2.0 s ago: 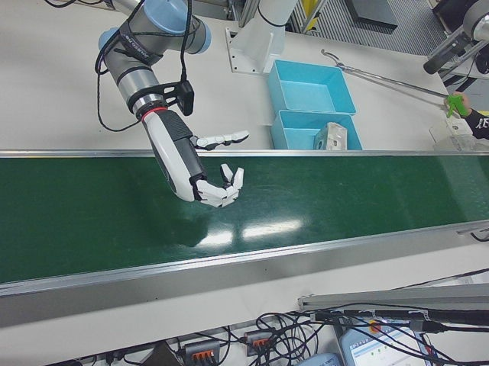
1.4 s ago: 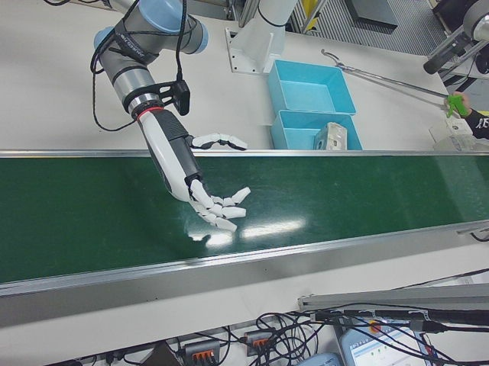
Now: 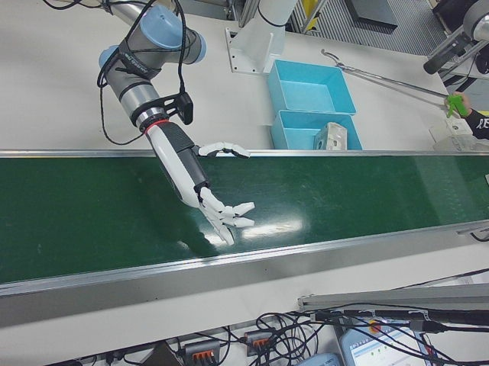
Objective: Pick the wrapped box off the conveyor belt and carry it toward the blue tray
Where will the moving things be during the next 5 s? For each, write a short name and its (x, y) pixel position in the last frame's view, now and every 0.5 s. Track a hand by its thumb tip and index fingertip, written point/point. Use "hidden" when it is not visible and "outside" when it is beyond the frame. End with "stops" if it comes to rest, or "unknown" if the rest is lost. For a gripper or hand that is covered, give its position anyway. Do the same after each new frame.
plastic-wrapped white box: (487, 180) (487, 181) (487, 182) (487, 182) (486, 181) (485, 180) (483, 180) (480, 179) (476, 180) (472, 180) (466, 180)
small white carton: (452, 136) (452, 136) (452, 136) (452, 136) (452, 136) (453, 136) (453, 135) (455, 135) (463, 140) (471, 145) (473, 147)
white five-fingered robot hand: (249, 155)/(253, 205) (250, 142)/(258, 198) (252, 130)/(263, 191) (252, 132)/(264, 189) (251, 137)/(262, 188) (250, 141)/(262, 186) (250, 143)/(261, 183) (250, 143)/(261, 180) (251, 135)/(262, 178) (252, 127)/(263, 177) (251, 120)/(263, 176)
human hand on the left: (454, 94)/(445, 104) (454, 94)/(445, 104) (454, 94)/(445, 104) (454, 94)/(445, 104) (454, 94)/(445, 104) (454, 94)/(445, 105) (454, 94)/(445, 105) (456, 96)/(448, 107) (466, 106)/(462, 115) (475, 116)/(476, 123) (474, 126)/(474, 129)

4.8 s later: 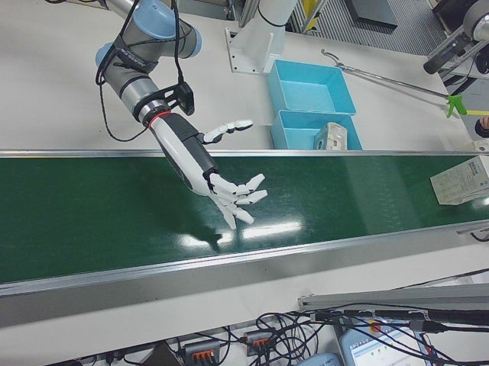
plastic-wrapped white box: (469, 180) (461, 180) (454, 181) (448, 181) (441, 182) (432, 182) (424, 182) (416, 183) (408, 183) (399, 183) (391, 184)
small white carton: (475, 148) (469, 146) (465, 145) hidden hidden hidden hidden hidden hidden hidden hidden
white five-fingered robot hand: (252, 123)/(264, 176) (249, 115)/(262, 176) (247, 110)/(261, 176) (247, 112)/(260, 177) (247, 113)/(260, 178) (247, 115)/(258, 179) (246, 117)/(258, 179) (248, 118)/(258, 178) (252, 126)/(262, 179) (261, 142)/(271, 186) (270, 159)/(280, 192)
human hand on the left: (481, 122)/(484, 128) (464, 133)/(459, 130) (456, 141)/(450, 135) (462, 145)/(465, 144) (468, 148)/(478, 151) stops

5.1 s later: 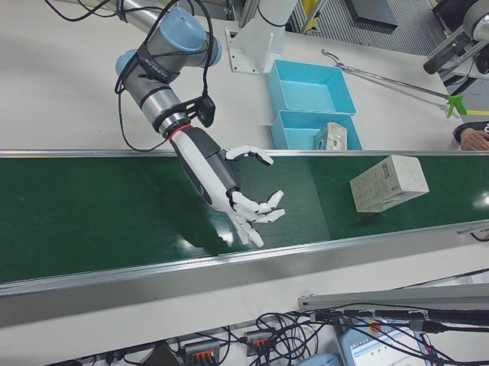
plastic-wrapped white box: (389, 184) (380, 184) (371, 184) (363, 185) (353, 185) (343, 186) (331, 186) (320, 186) (308, 187) (297, 187) (287, 187)
white five-fingered robot hand: (272, 162)/(282, 193) (276, 155)/(286, 196) (280, 148)/(290, 200) (282, 147)/(292, 201) (283, 150)/(293, 201) (283, 151)/(293, 201) (282, 152)/(292, 201) (281, 153)/(291, 201) stops

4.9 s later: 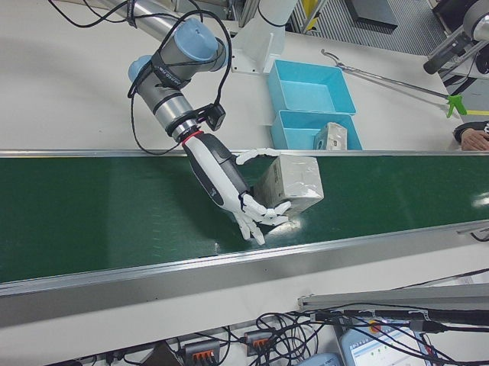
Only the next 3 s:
plastic-wrapped white box: (288, 188) (282, 183) (277, 178) (297, 152) (328, 117) (333, 106) (338, 95)
white five-fingered robot hand: (280, 154)/(290, 204) (271, 151)/(285, 198) (263, 148)/(280, 193) (282, 123)/(302, 170) (312, 90)/(334, 139) (320, 83)/(340, 124) (327, 75)/(346, 108)

